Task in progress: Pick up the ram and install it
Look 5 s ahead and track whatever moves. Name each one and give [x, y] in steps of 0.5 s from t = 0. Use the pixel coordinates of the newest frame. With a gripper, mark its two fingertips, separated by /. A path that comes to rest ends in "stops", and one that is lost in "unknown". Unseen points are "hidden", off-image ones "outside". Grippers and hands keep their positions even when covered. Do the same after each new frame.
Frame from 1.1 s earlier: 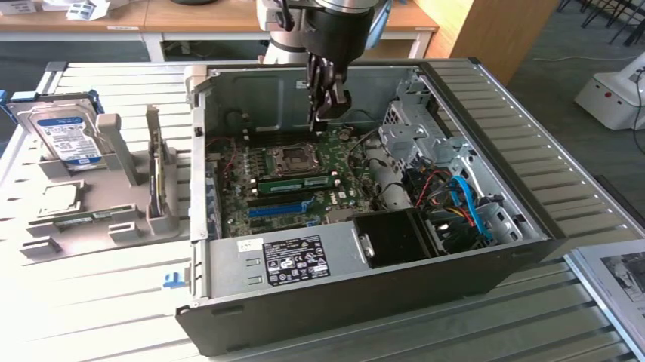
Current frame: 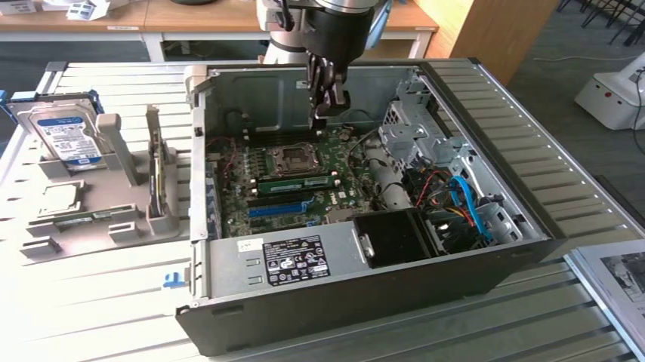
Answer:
black robot gripper: [317, 130]/[316, 127] [323, 129]/[322, 126] [329, 129]/[328, 126] [335, 128]/[334, 125] [340, 128]/[339, 125] [342, 128]/[341, 125] [344, 128]/[343, 125] [346, 129]/[345, 126] [347, 130]/[346, 127] [347, 133]/[346, 130] [346, 136]/[345, 133]

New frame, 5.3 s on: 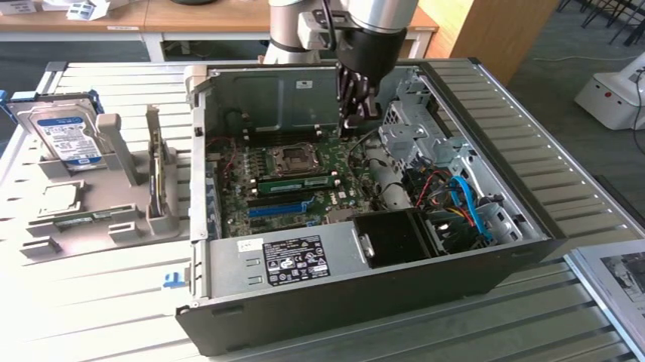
black robot gripper: [346, 138]/[345, 135] [345, 140]/[344, 137] [345, 142]/[344, 139] [344, 145]/[343, 142] [344, 147]/[343, 144] [343, 149]/[342, 146] [342, 152]/[341, 149] [342, 155]/[341, 152] [342, 158]/[341, 155] [341, 161]/[340, 158] [341, 164]/[340, 161]

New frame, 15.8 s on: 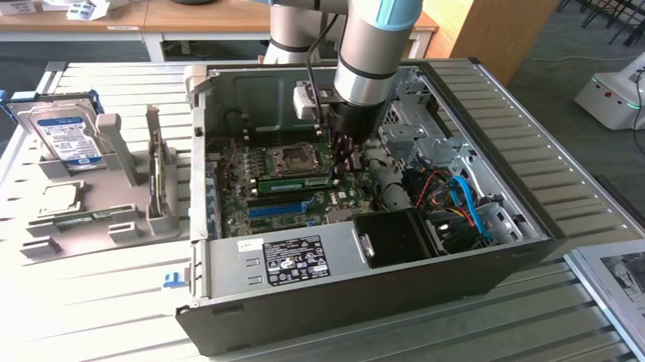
black robot gripper: [336, 180]/[335, 177] [336, 180]/[335, 177] [336, 179]/[335, 176] [336, 177]/[335, 174] [337, 174]/[336, 171] [338, 171]/[337, 168] [339, 169]/[338, 166] [338, 169]/[337, 166] [331, 170]/[330, 167] [321, 171]/[319, 168] [310, 172]/[309, 169]

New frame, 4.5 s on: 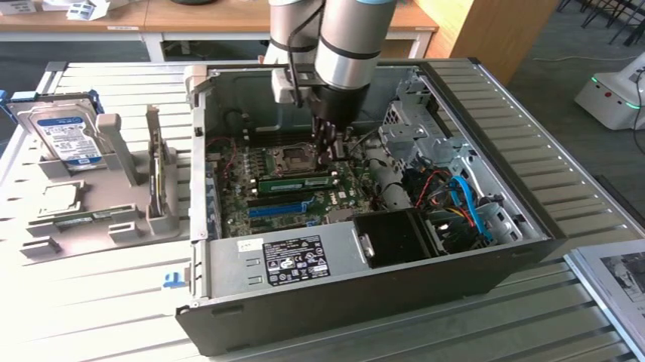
black robot gripper: [321, 171]/[319, 168] [310, 172]/[309, 169] [300, 173]/[299, 170] [292, 173]/[291, 170] [288, 174]/[287, 171] [286, 174]/[285, 171] [286, 174]/[285, 171] stops

